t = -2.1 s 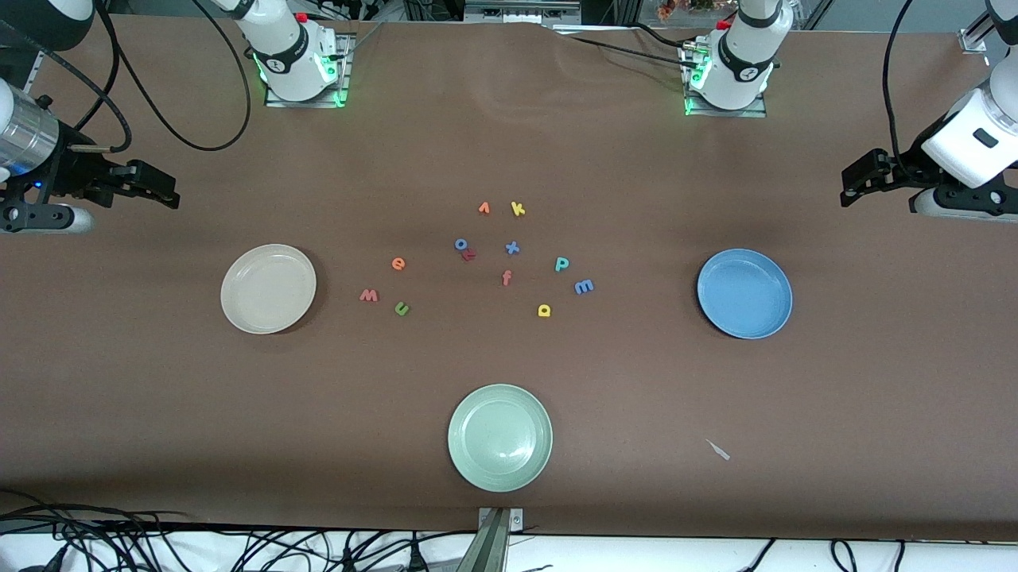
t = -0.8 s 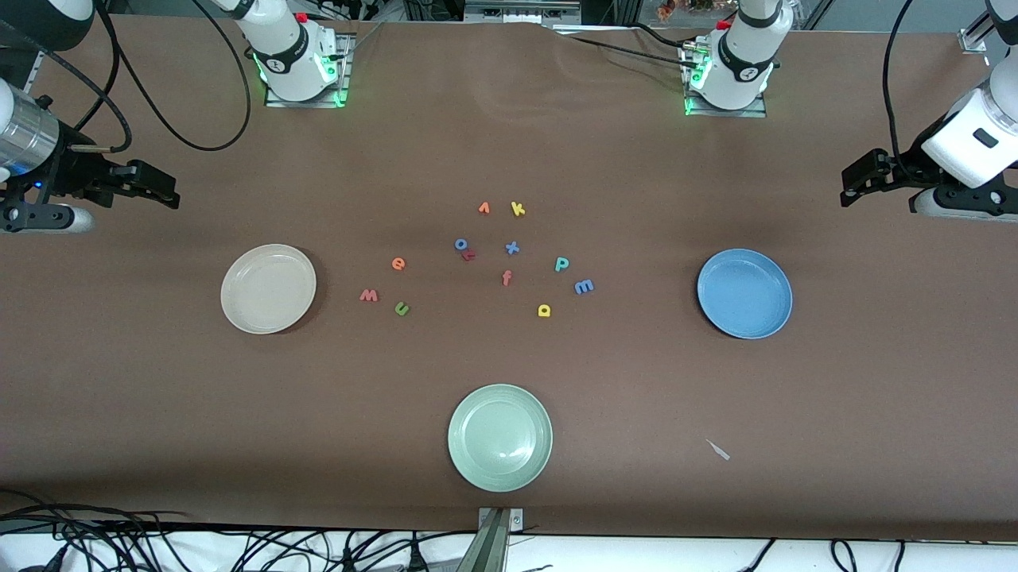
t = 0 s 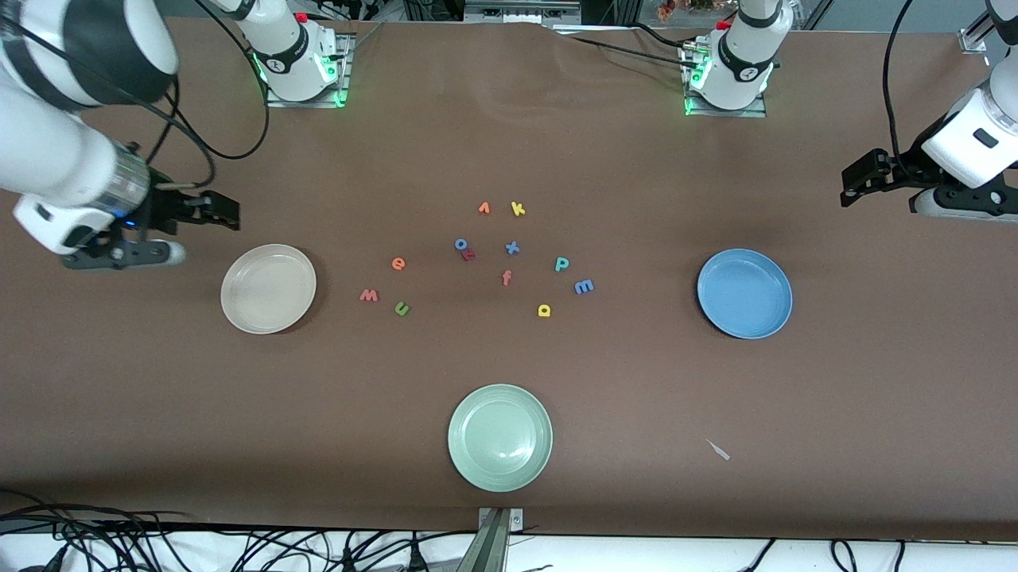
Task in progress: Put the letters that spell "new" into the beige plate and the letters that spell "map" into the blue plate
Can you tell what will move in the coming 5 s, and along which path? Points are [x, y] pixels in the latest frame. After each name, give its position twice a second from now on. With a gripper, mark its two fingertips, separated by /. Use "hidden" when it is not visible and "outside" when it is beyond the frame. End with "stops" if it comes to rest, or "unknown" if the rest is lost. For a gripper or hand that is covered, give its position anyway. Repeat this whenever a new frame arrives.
robot's left gripper: [844, 201]/[907, 206] [842, 198]/[905, 203] [840, 198]/[902, 204] [832, 207]/[893, 212] [781, 226]/[838, 236] [724, 271]/[777, 274] [663, 284]/[706, 260] [612, 299]/[642, 264] [558, 266]/[596, 246] [543, 261]/[584, 255] [542, 262]/[575, 261]
robot's right gripper: [179, 229]/[236, 225] [254, 243]/[307, 236] [282, 256]/[333, 253] [320, 278]/[367, 280] [358, 286]/[399, 300] [380, 293]/[416, 312] [384, 293]/[418, 313] [389, 295]/[417, 312] [400, 302]/[410, 308] stops

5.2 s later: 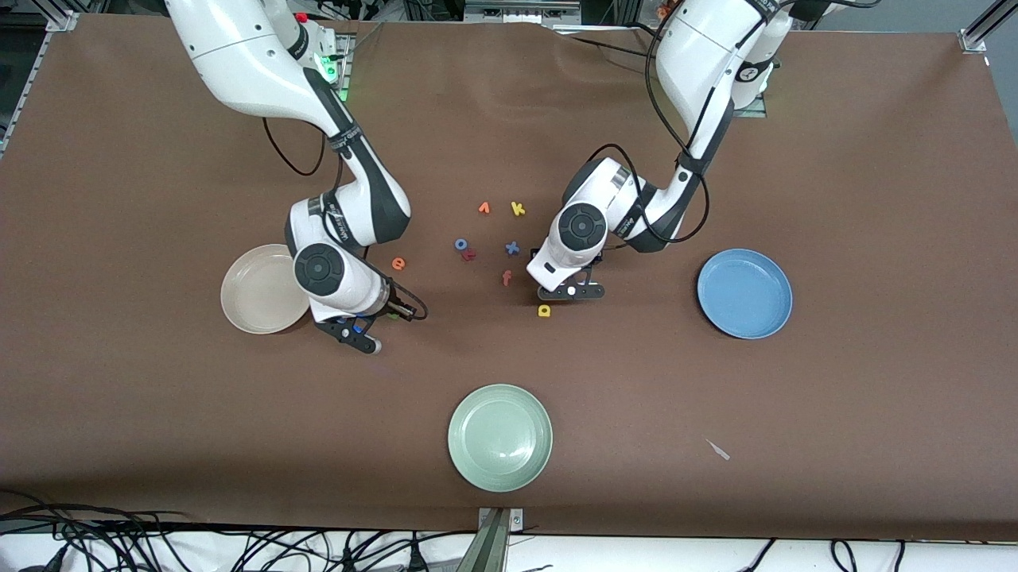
green letter n: [391, 311] [352, 310] [309, 308] [295, 307] hidden hidden hidden [297, 300] stops
robot's left gripper: [546, 262]/[577, 261] [558, 263]/[570, 263] [569, 253]/[581, 253] [656, 245]/[668, 251] [737, 266]/[747, 275] [738, 278]/[747, 286] [732, 271]/[754, 290] [709, 278]/[741, 311] [656, 279]/[683, 316] [600, 273]/[620, 310] [575, 266]/[592, 303]
robot's right gripper: [391, 304]/[401, 309] [349, 300]/[360, 303] [303, 298]/[315, 300] [278, 295]/[291, 296] [266, 293]/[307, 296] [309, 286]/[352, 289] [341, 271]/[381, 277] [371, 257]/[410, 265] [377, 259]/[413, 266] [383, 260]/[412, 265] [389, 264]/[407, 267]

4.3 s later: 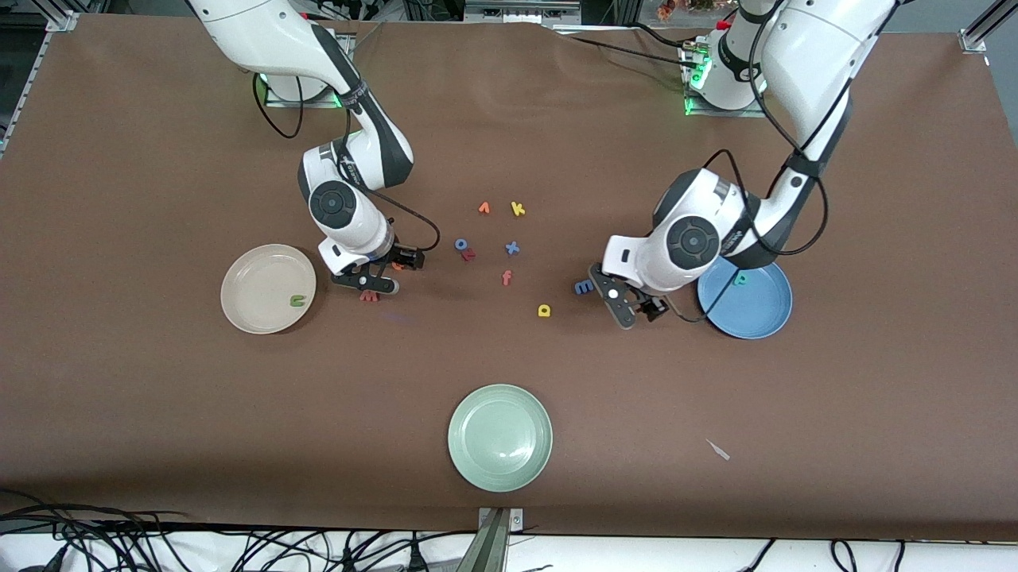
orange letter e: [398, 264] [398, 264] [397, 266] [396, 268] hidden hidden [286, 294] hidden hidden hidden [290, 292]
robot's left gripper: [616, 271]/[638, 307] [582, 271]/[600, 308] [571, 265]/[587, 302] [576, 270]/[589, 304] [581, 284]/[585, 295] [587, 282]/[592, 293] [646, 267]/[649, 279] [713, 285]/[716, 297] [728, 284]/[729, 297] [735, 285]/[739, 307] [727, 267]/[736, 309]
robot's right gripper: [381, 260]/[413, 265] [387, 263]/[409, 267] [391, 265]/[404, 268] [394, 267]/[406, 270] [360, 275]/[372, 276] [290, 289]/[303, 287] [268, 293]/[292, 288] [299, 295]/[338, 277] [315, 305]/[342, 271] [335, 316]/[353, 277] [349, 314]/[362, 275]

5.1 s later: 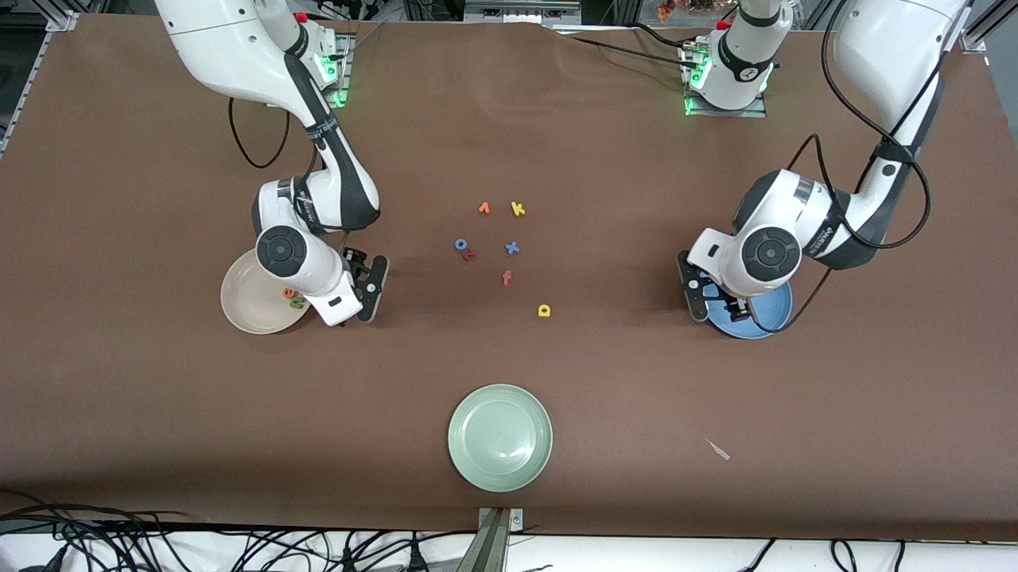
robot's left gripper: [718, 264]/[730, 306] [659, 259]/[687, 295] [606, 266]/[645, 290] [547, 281]/[589, 291] [531, 290]/[571, 301] [523, 295]/[563, 305] [524, 301]/[564, 310] [526, 301]/[563, 310] [531, 304]/[562, 312] [540, 308]/[552, 311] [547, 313]/[559, 316]
robot's right gripper: [350, 313]/[362, 274] [362, 311]/[371, 276] [365, 310]/[371, 284] [369, 306]/[371, 295] [370, 307]/[372, 296] [336, 307]/[339, 295] [285, 297]/[289, 286] [277, 295]/[291, 270] [267, 299]/[296, 268] [278, 284]/[317, 263] [302, 261]/[349, 248]

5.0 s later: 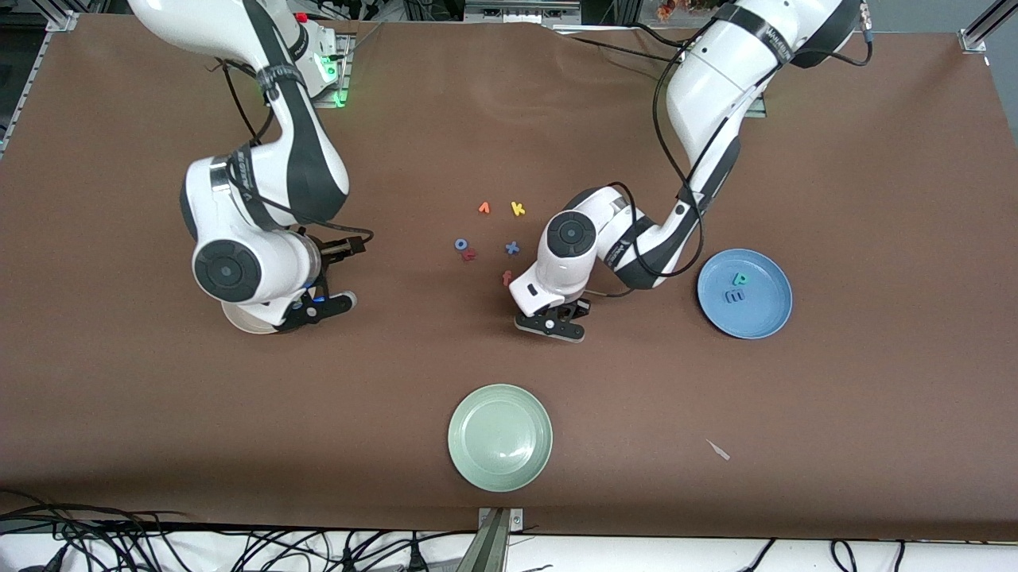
robot's left gripper: [545, 313]/[557, 315] [584, 305]/[596, 309] [646, 312]/[658, 318] [708, 297]/[717, 307] [746, 290]/[755, 299] [754, 291]/[764, 305] [740, 273]/[770, 307] [717, 239]/[755, 272] [723, 204]/[773, 236] [813, 207]/[879, 226] [805, 212]/[867, 217]
robot's right gripper: [305, 262]/[351, 248] [249, 226]/[304, 219] [164, 209]/[224, 199] [123, 201]/[185, 195] [131, 203]/[190, 197] [129, 210]/[189, 204] [128, 212]/[188, 206] stops

